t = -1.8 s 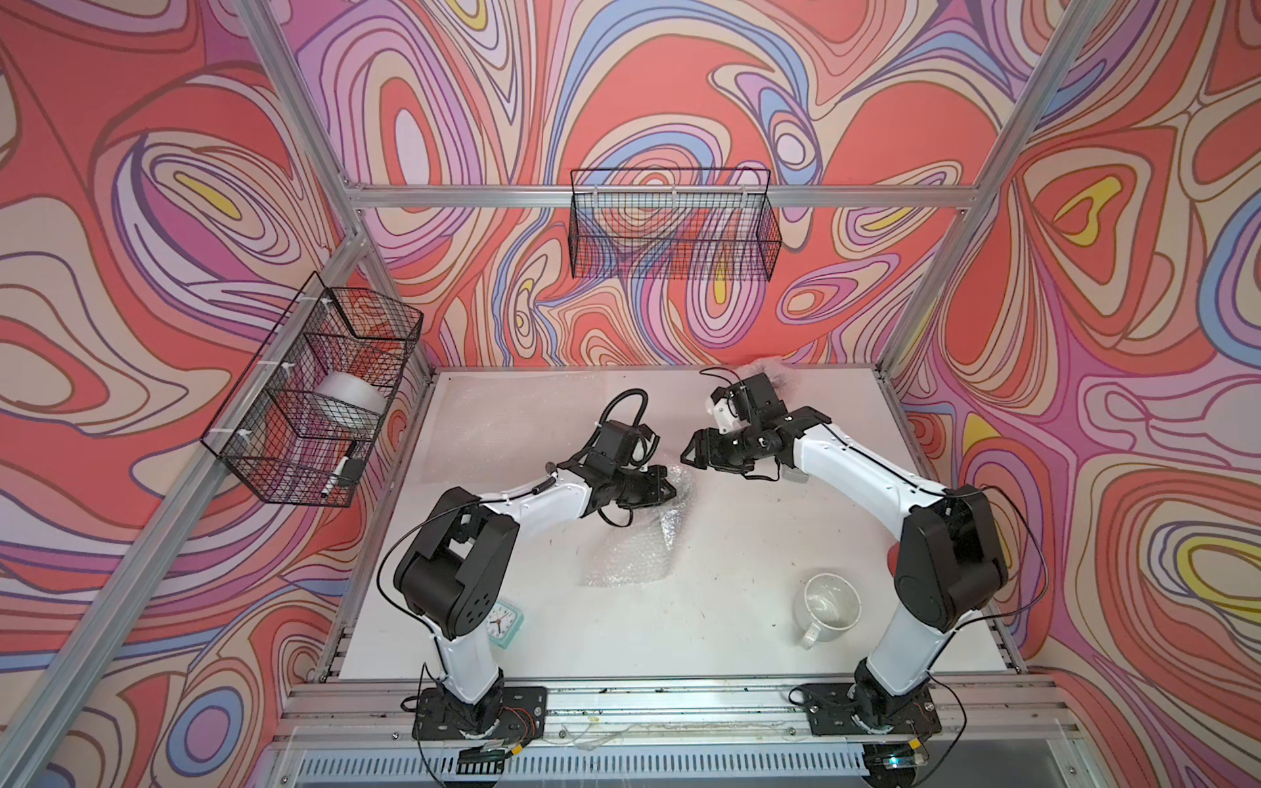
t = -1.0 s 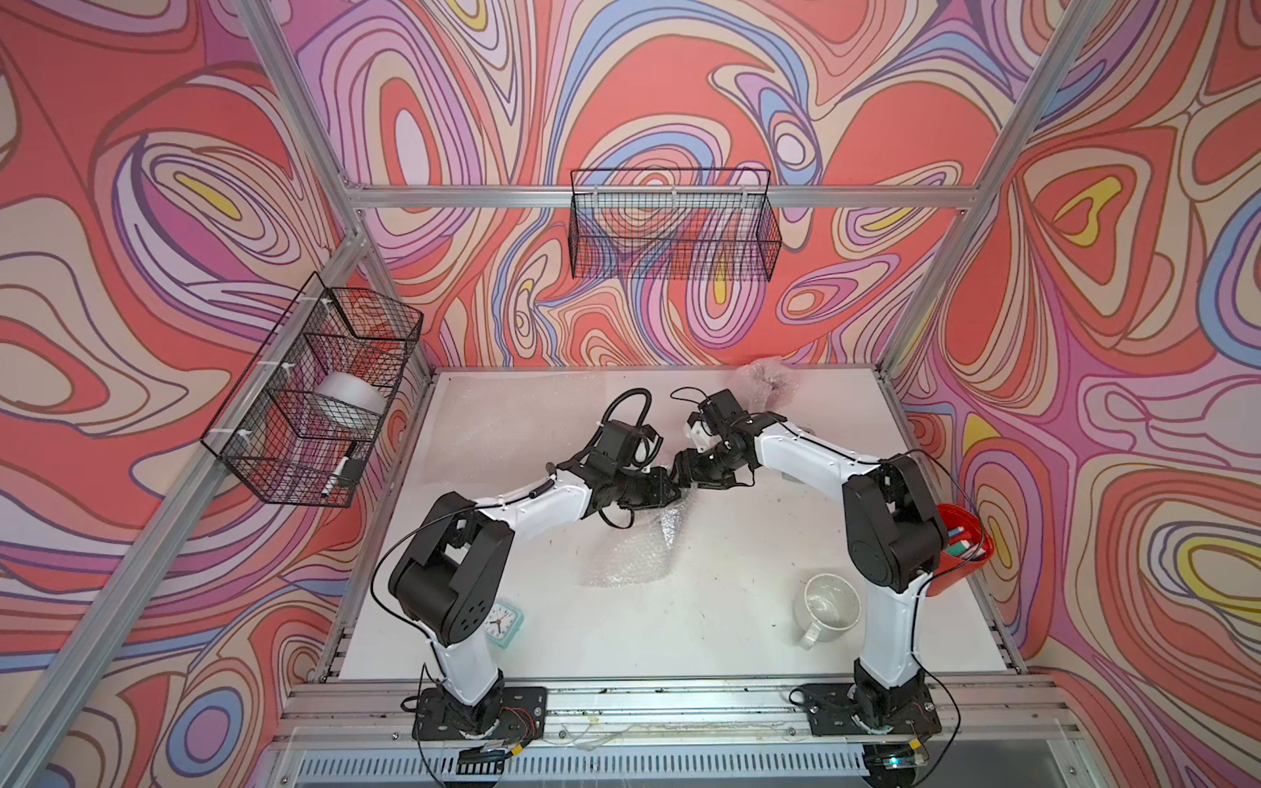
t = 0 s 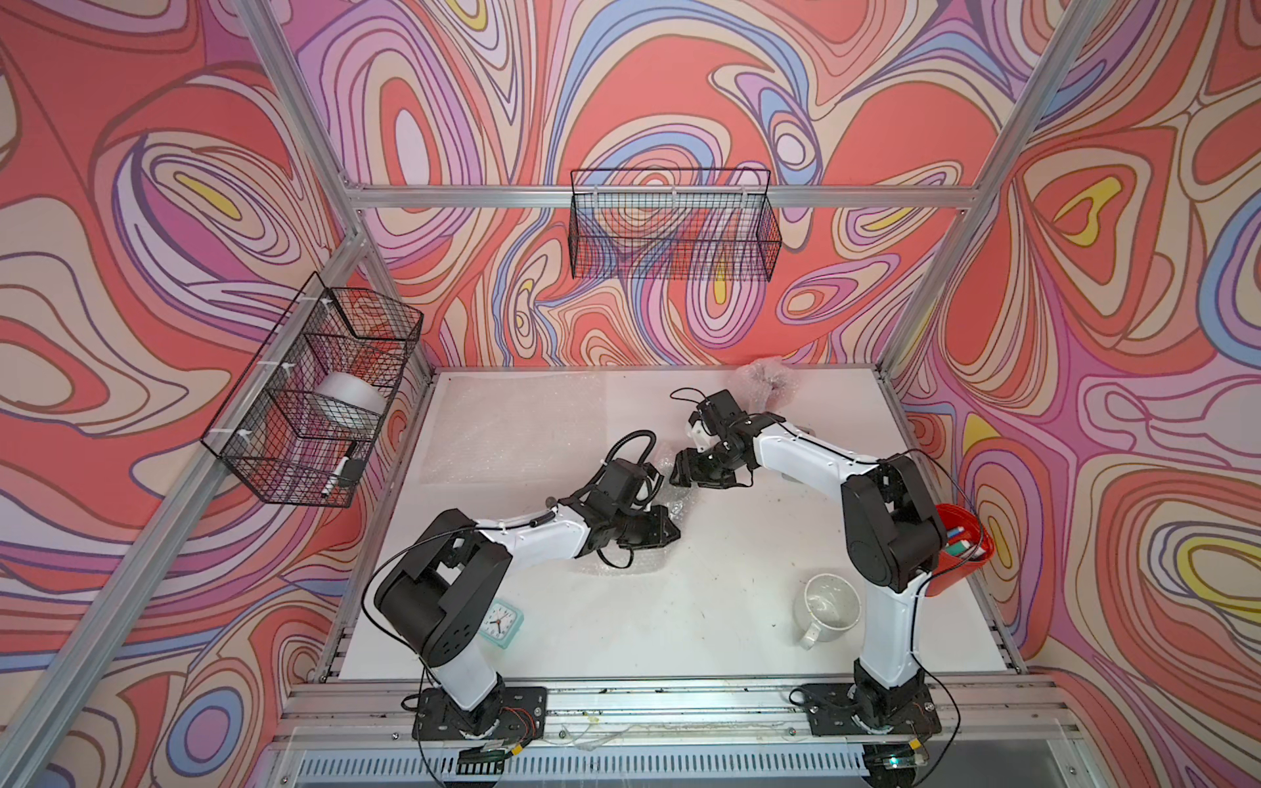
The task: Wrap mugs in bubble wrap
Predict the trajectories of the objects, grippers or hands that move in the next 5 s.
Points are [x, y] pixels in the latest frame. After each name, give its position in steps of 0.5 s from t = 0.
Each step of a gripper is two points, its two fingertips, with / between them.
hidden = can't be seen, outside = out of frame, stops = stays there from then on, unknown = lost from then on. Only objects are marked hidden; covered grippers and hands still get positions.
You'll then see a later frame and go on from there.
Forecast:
clear bubble wrap sheet: [642, 532] [643, 531] [645, 529] [649, 527] [653, 525] [654, 524] [660, 518] [666, 510] [669, 506] stops
robot's left gripper: [675, 535]/[679, 535] [668, 508]/[673, 508] [610, 492]/[637, 487] [581, 554]/[608, 550] [589, 576]/[615, 571] [608, 572]/[625, 568] [634, 543]/[634, 543] [667, 502]/[667, 501] [664, 492]/[664, 492] [666, 478]/[666, 478] [674, 475]/[674, 475]

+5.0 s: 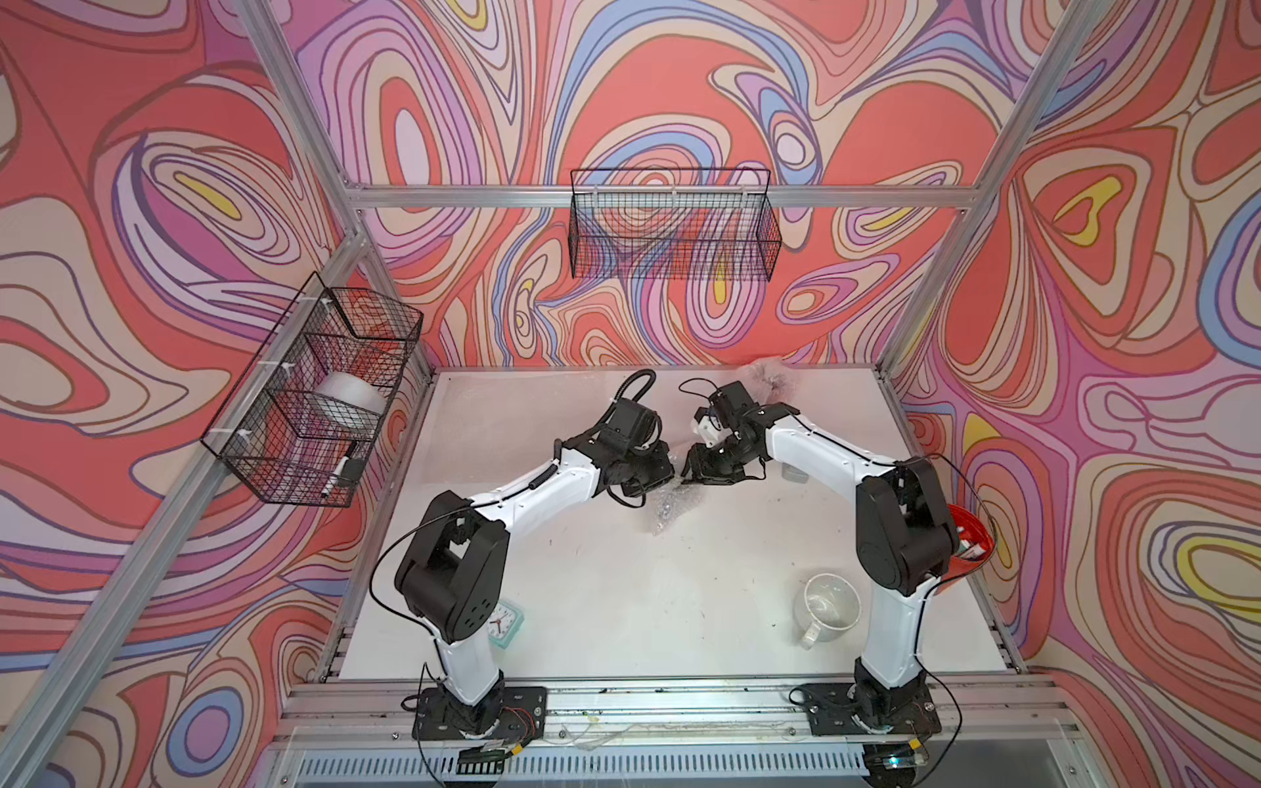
robot's left gripper: [673, 476]/[673, 475] [675, 482]/[676, 481] [676, 481]/[680, 478] [676, 480]/[686, 474] [678, 479]/[687, 472] [676, 472]/[685, 465] [658, 445]/[668, 439] [640, 466]/[655, 465] [641, 472]/[661, 469] [645, 478]/[666, 475] [645, 481]/[666, 475]
robot's right gripper: [681, 481]/[697, 483] [681, 482]/[698, 483] [691, 478]/[715, 478] [686, 479]/[711, 475] [680, 484]/[704, 482] [681, 478]/[701, 478] [679, 475]/[698, 475] [678, 475]/[697, 475] [678, 476]/[696, 476] [674, 476]/[695, 476] [723, 433]/[743, 437]

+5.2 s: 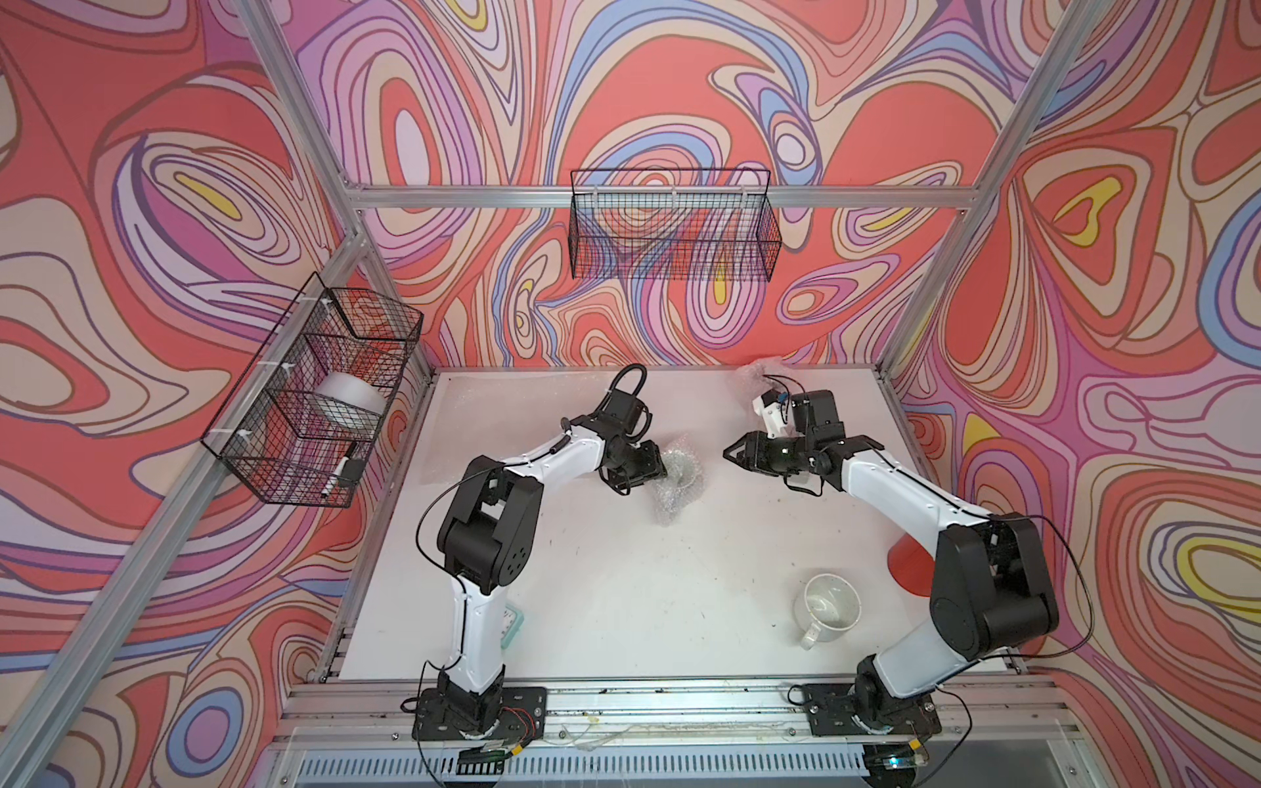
clear bubble wrap sheet: [676, 481] [677, 480] [677, 479] [674, 475] [672, 469] [676, 492] [682, 494] [687, 496] [662, 504] [643, 508] [644, 506]
robot's right gripper: [723, 454]/[735, 457] [663, 515]/[676, 516] [664, 508]/[665, 508] [683, 504]/[683, 504] [703, 487]/[703, 487] [789, 436]/[799, 447] [734, 461]/[748, 468] [694, 460]/[707, 465] [690, 484]/[702, 489] [708, 488]/[726, 490] [625, 556]/[637, 535]

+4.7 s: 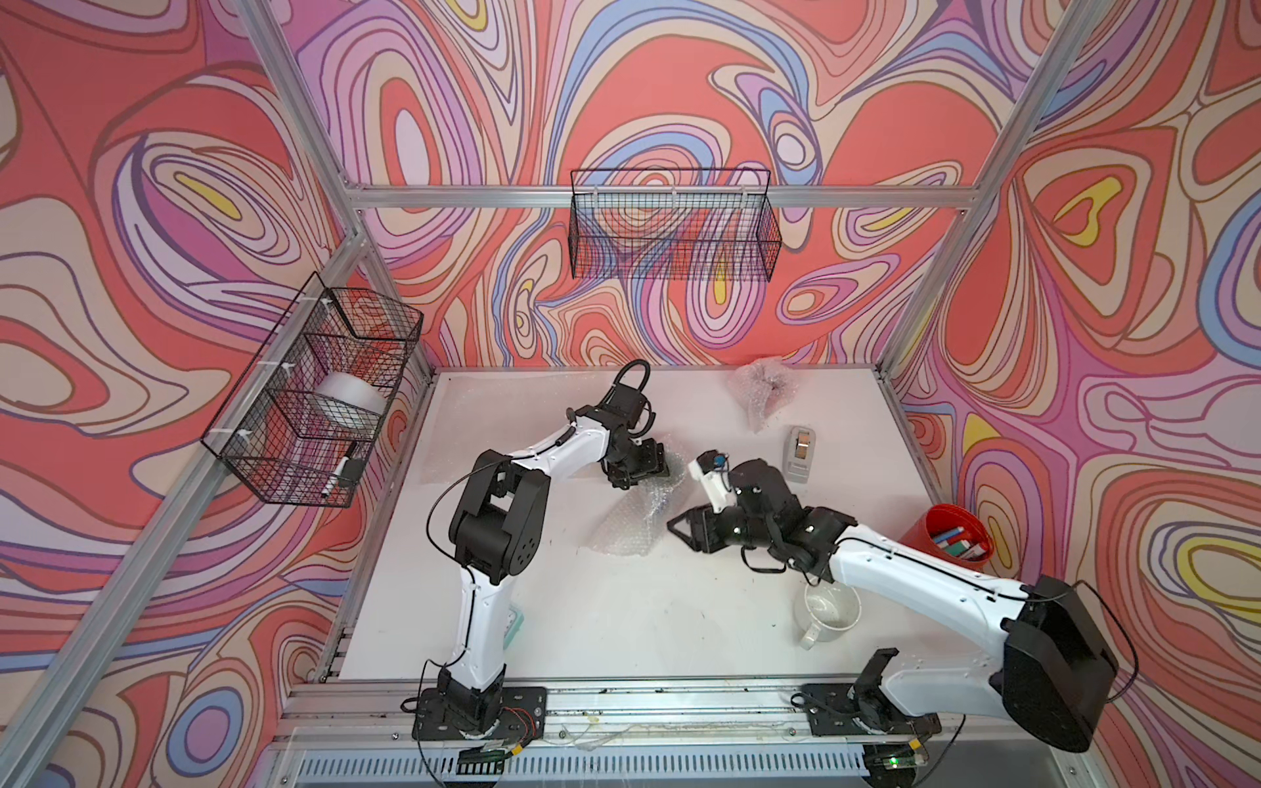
clear bubble wrap sheet: [642, 508] [645, 505] [646, 502] [646, 500] [656, 494] [672, 490] stops
robot's right gripper: [670, 525]/[687, 519] [597, 549]/[603, 526] [591, 543]/[591, 522] [586, 535]/[584, 514] [599, 532]/[599, 531] [649, 485]/[649, 485] [677, 464]/[677, 464] stops

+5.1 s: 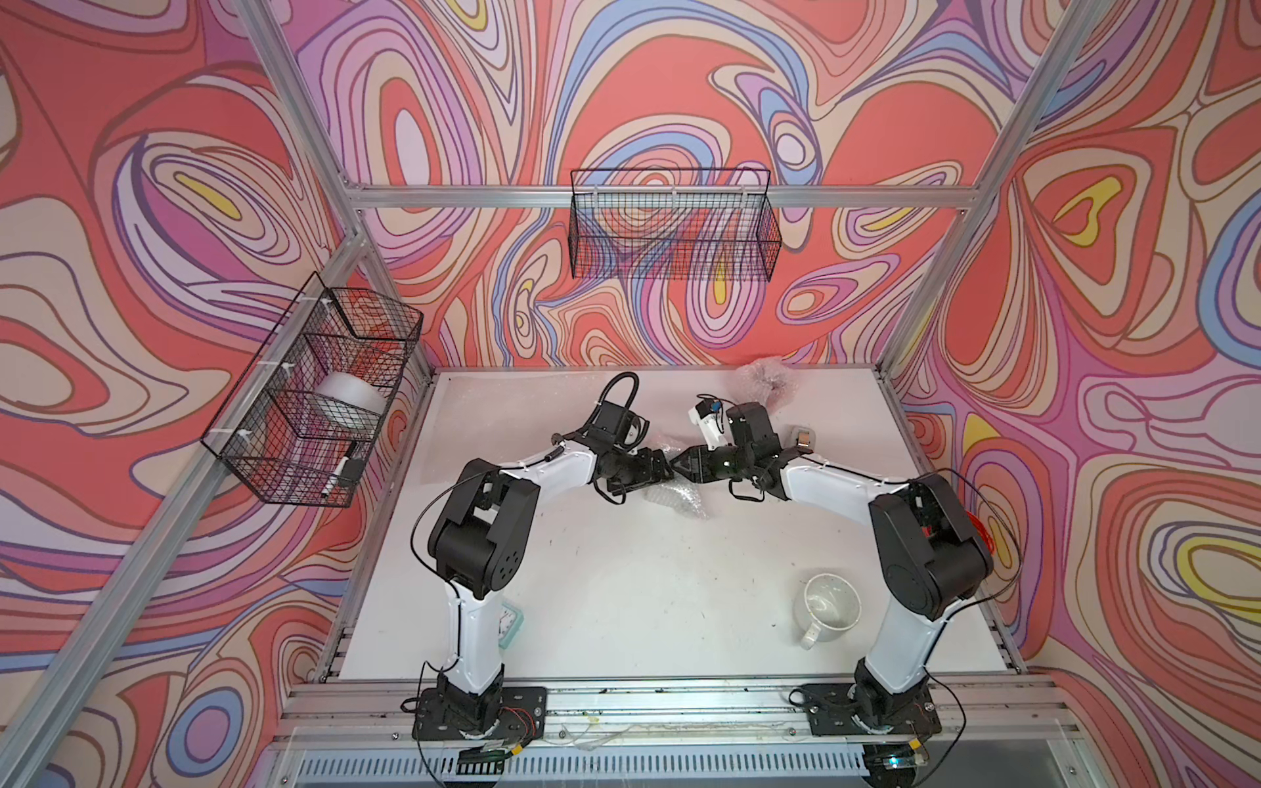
robot's right gripper: [671, 463]/[682, 462] [777, 433]/[797, 442] [814, 450]/[825, 463] [799, 449]/[806, 459] [798, 456]/[798, 456] [799, 449]/[799, 449] [799, 495]/[799, 495] [804, 506]/[804, 506] [806, 506]/[806, 506] [699, 444]/[699, 444] [667, 465]/[667, 465]

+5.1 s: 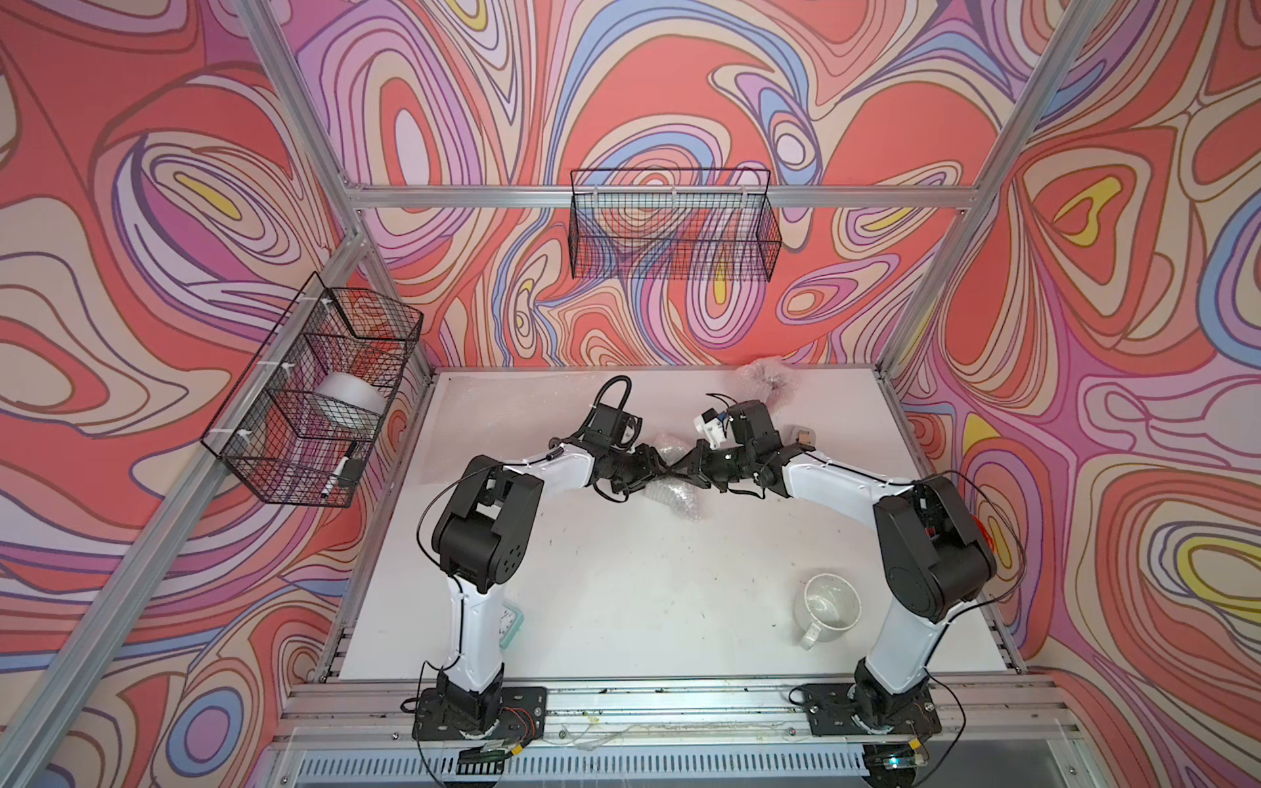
robot's right gripper: [667, 472]/[667, 473] [666, 480]/[666, 480] [664, 474]/[677, 473] [673, 443]/[684, 443] [668, 447]/[669, 447] [673, 439]/[673, 439] [678, 442]/[679, 442] [666, 479]/[666, 479] [665, 483]/[665, 483] [669, 488]/[670, 488] [669, 468]/[669, 468]

